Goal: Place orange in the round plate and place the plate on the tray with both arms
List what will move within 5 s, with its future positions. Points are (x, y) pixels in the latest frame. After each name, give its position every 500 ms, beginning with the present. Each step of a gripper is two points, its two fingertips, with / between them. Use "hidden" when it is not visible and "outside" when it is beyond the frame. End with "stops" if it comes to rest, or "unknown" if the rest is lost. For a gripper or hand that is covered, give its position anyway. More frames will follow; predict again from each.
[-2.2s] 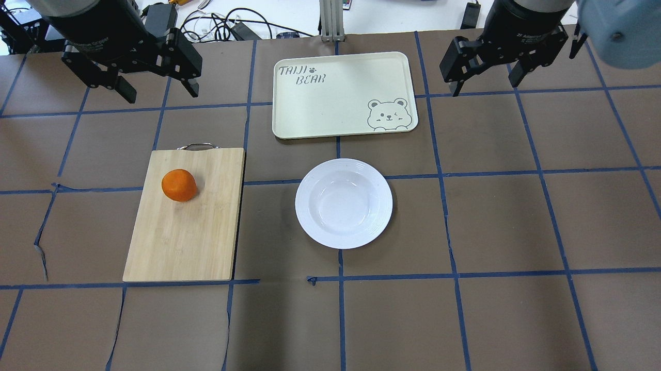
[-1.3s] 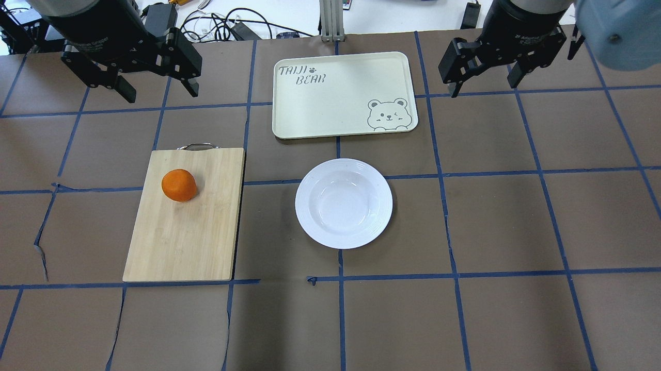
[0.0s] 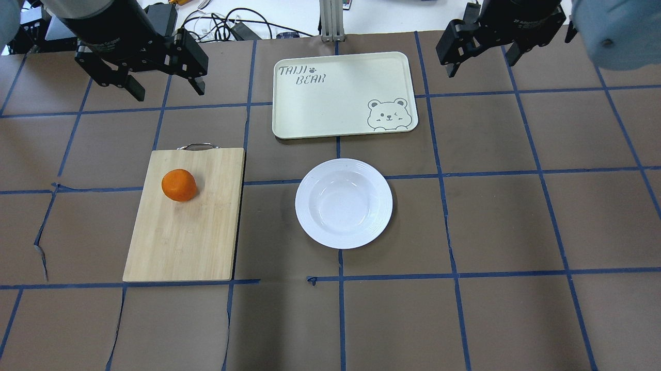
orange: (179, 185) (179, 185) (178, 185) (177, 185) (176, 185) (185, 177) (200, 165) (267, 174) (339, 193) (346, 199) (347, 199)
robot's left gripper: (144, 98)/(199, 93) (149, 126)/(197, 121) (156, 175)/(197, 172) (162, 188)/(201, 187) (157, 185)/(195, 184) (162, 184)/(191, 183) (180, 170)/(210, 165) (260, 177)/(290, 168) (328, 203)/(355, 190) (315, 195)/(350, 177) (241, 129)/(283, 116)
robot's right gripper: (452, 72)/(506, 63) (459, 79)/(517, 70) (456, 65)/(516, 57) (459, 55)/(519, 48) (465, 34)/(528, 27) (465, 32)/(527, 25) (462, 28)/(523, 18) (463, 28)/(524, 18) (457, 45)/(514, 36) (446, 50)/(499, 42) (415, 78)/(458, 77)

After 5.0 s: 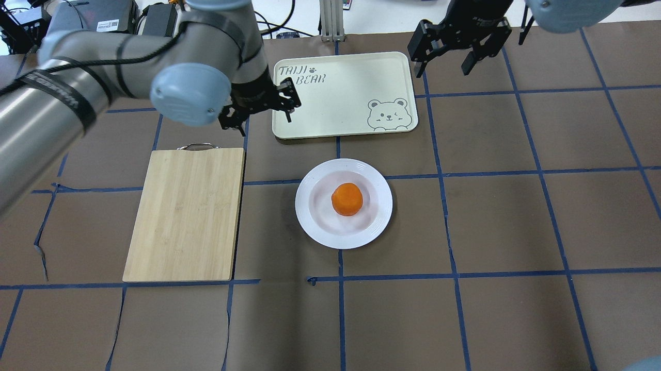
orange: (347, 199) (347, 199) (347, 199) (347, 199) (347, 199) (344, 200) (340, 188) (337, 161) (335, 112) (334, 83) (338, 80)
white round plate: (344, 203) (344, 203) (344, 203) (344, 203) (344, 203) (341, 204) (339, 191) (336, 164) (334, 116) (335, 88) (342, 86)
robot's left gripper: (248, 134)/(289, 120) (193, 85)/(244, 77) (178, 81)/(232, 72) (166, 98)/(223, 89) stops
robot's right gripper: (419, 74)/(463, 72) (386, 129)/(424, 131) (370, 182)/(402, 184) (364, 198)/(395, 202) (364, 204)/(393, 210) (364, 207)/(378, 212) (367, 206)/(369, 207) (363, 171)/(365, 172) (358, 125)/(360, 126) (355, 94)/(357, 95) (366, 96)/(373, 102)

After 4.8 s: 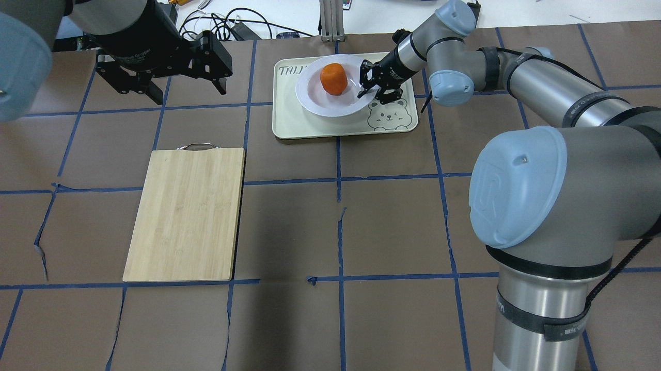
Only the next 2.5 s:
orange: (334, 79) (346, 81) (353, 80) stops
white round plate: (338, 86) (349, 88) (355, 88) stops
robot's right gripper: (360, 95)/(363, 97) (377, 89)/(398, 99) (396, 66)/(427, 77) (426, 53)/(465, 54) (446, 37)/(494, 33) (466, 35)/(522, 26)

